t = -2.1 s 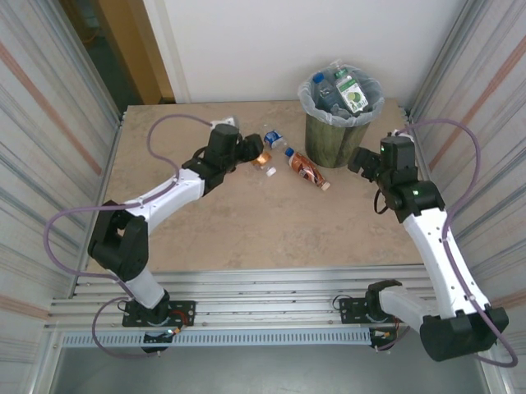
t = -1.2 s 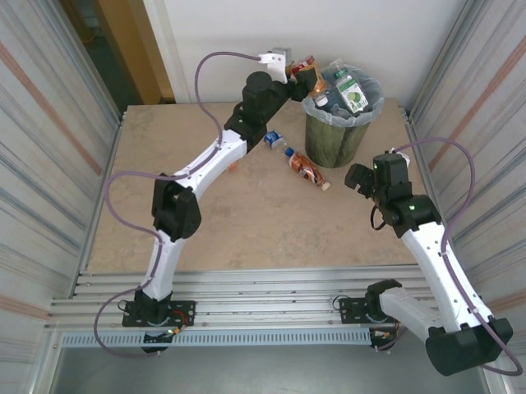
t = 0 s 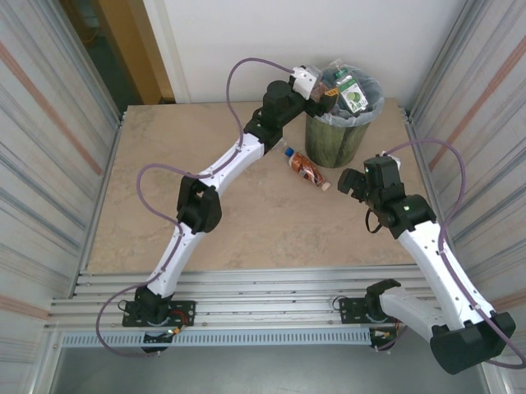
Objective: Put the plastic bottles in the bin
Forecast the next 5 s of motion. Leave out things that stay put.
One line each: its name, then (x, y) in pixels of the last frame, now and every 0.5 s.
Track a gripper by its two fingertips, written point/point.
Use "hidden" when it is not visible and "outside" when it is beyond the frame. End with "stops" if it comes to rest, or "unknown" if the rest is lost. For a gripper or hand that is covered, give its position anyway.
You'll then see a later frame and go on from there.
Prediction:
red and gold labelled bottle with white cap: (325, 94) (325, 94) (323, 98) (323, 99) (323, 100) (329, 102) (333, 104) stops
robot's left gripper: (314, 74)/(334, 90) (314, 73)/(336, 90) (300, 61)/(326, 74) (249, 86)/(278, 94) (215, 138)/(245, 141) (205, 155)/(234, 156) (204, 156)/(234, 156) (202, 165)/(231, 163) (190, 170)/(218, 164) (189, 174)/(216, 166) (186, 174)/(213, 166)
robot's right gripper: (348, 178)/(379, 189) (347, 179)/(377, 190) (346, 176)/(376, 186) (343, 120)/(377, 126) (333, 85)/(364, 89) (328, 90)/(359, 90) (328, 97)/(359, 95) (316, 99)/(347, 94) (289, 161)/(313, 150) (285, 174)/(306, 158) (290, 170)/(307, 154)

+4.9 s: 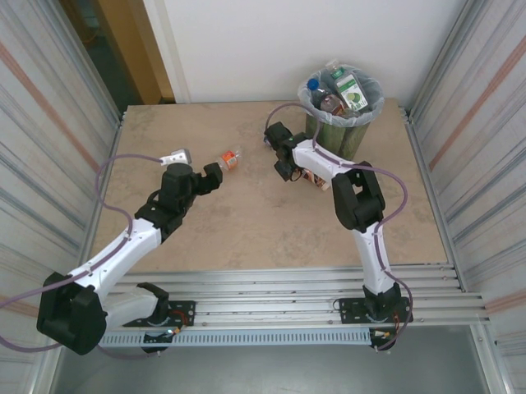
brown coffee bottle: (308, 171) (308, 172) (310, 178) (306, 159) (328, 118) (350, 76) (352, 80) (347, 88) (346, 91) (347, 94) (347, 96)
robot's right gripper: (290, 170)/(309, 154) (291, 168)/(306, 154) (295, 173)/(305, 164) (286, 147)/(299, 138) (339, 84)/(358, 81) (351, 51)/(369, 50) (342, 63)/(358, 59) (339, 82)/(355, 76) (336, 90)/(355, 82) (331, 89)/(360, 78) (344, 61)/(362, 57)

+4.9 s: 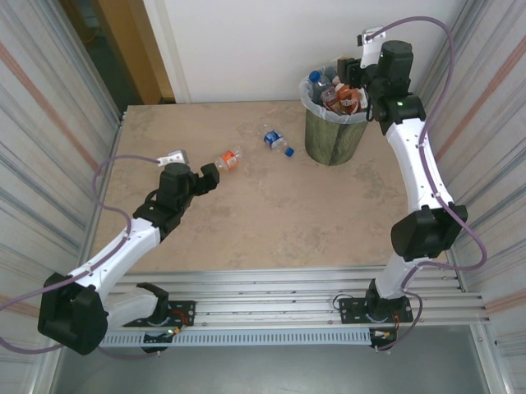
clear bottle with orange label and cap: (225, 163) (225, 163) (225, 163) (225, 163) (225, 163) (225, 163) (226, 162) (228, 159) (231, 150) (245, 155) (259, 159)
robot's left gripper: (184, 176)/(211, 168) (192, 163)/(219, 157) (198, 152)/(225, 151) (206, 147)/(232, 152) (210, 149)/(233, 156) (214, 153)/(236, 161) (218, 159)/(235, 165) (222, 164)/(236, 168) (229, 149)/(243, 155) (257, 157)/(270, 168) (264, 156)/(276, 168)
robot's right gripper: (345, 60)/(364, 55) (338, 75)/(352, 72) (337, 75)/(354, 73) (338, 66)/(367, 63) (341, 82)/(375, 81) (342, 106)/(376, 106) (334, 115)/(368, 114) (330, 122)/(363, 123) (324, 129)/(355, 132) (292, 133)/(318, 134) (267, 142)/(287, 143)

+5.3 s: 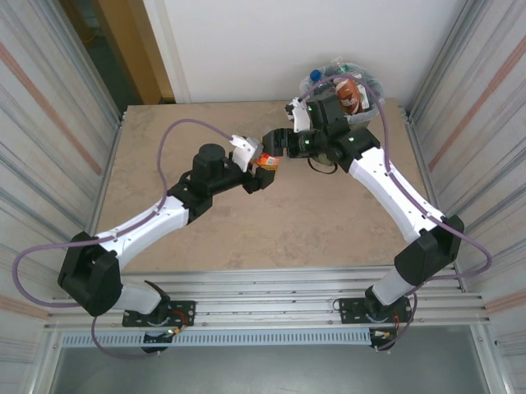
clear bottle with orange label and cap: (267, 162) (287, 150) (339, 113) (375, 86) (373, 87) (371, 90) (370, 90) (368, 89) stops
robot's left gripper: (265, 156)/(277, 168) (259, 149)/(279, 169) (236, 141)/(262, 159) (226, 143)/(254, 157) (225, 144)/(253, 156) (226, 146)/(253, 157) (226, 146)/(253, 158) (227, 148)/(255, 159) (229, 148)/(256, 159) (205, 153)/(232, 152) (195, 168)/(221, 160)
robot's right gripper: (262, 145)/(279, 146) (272, 144)/(288, 143) (349, 88)/(370, 90) (381, 60)/(403, 63) (373, 63)/(394, 65) (367, 76)/(386, 77) (365, 76)/(384, 77) (360, 78)/(387, 79) (359, 66)/(388, 69) (301, 98)/(332, 90) (265, 133)/(291, 119)

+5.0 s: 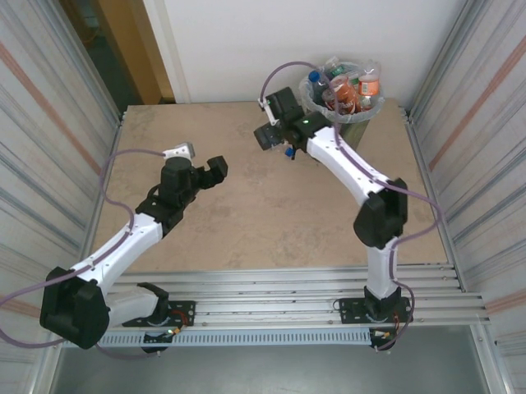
clear bottle with blue label and cap: (276, 141) (276, 141) hidden hidden (266, 145) (258, 149) (257, 147) (275, 124) (282, 119) (286, 118) (289, 117)
robot's left gripper: (195, 168)/(221, 160) (192, 170)/(217, 161) (193, 172)/(219, 164) (194, 175)/(219, 166) (195, 175)/(220, 166) (192, 174)/(217, 165) (191, 169)/(215, 159) (223, 128)/(244, 122) (269, 101)/(285, 100) (278, 102)/(292, 99) (280, 105)/(291, 103)
robot's right gripper: (265, 134)/(291, 120) (263, 148)/(285, 133) (264, 150)/(285, 137) (266, 153)/(287, 141) (268, 155)/(279, 149) (259, 167)/(270, 161) (260, 159)/(272, 152) (277, 142)/(291, 134) (287, 133)/(302, 126) (295, 134)/(310, 127) (289, 136)/(304, 129)

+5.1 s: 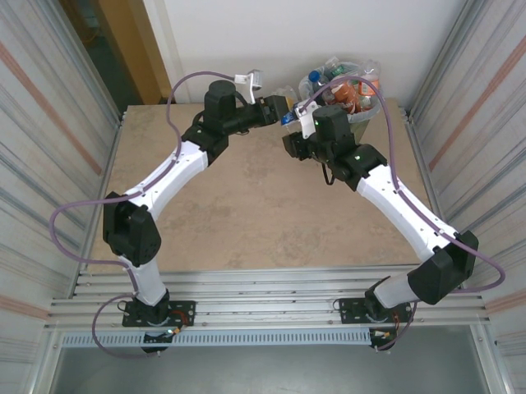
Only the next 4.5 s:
clear bottle with blue label and cap: (290, 117) (289, 120) (286, 117) (287, 114) (309, 95) (319, 74) (317, 70) (320, 68) (325, 71) (328, 76)
robot's left gripper: (283, 105)/(290, 103) (274, 110)/(281, 108) (280, 107)/(284, 104) (282, 102)/(284, 99) (262, 107)/(269, 99) (233, 125)/(249, 119) (226, 146)/(244, 139) (224, 149)/(242, 142) stops
robot's right gripper: (289, 136)/(303, 129) (294, 130)/(311, 126) (289, 125)/(302, 125) (289, 120)/(292, 120) (310, 103)/(316, 103) (326, 78)/(334, 78) (313, 83)/(321, 81) (317, 75)/(326, 74) (321, 80)/(331, 77) (318, 84)/(331, 81)

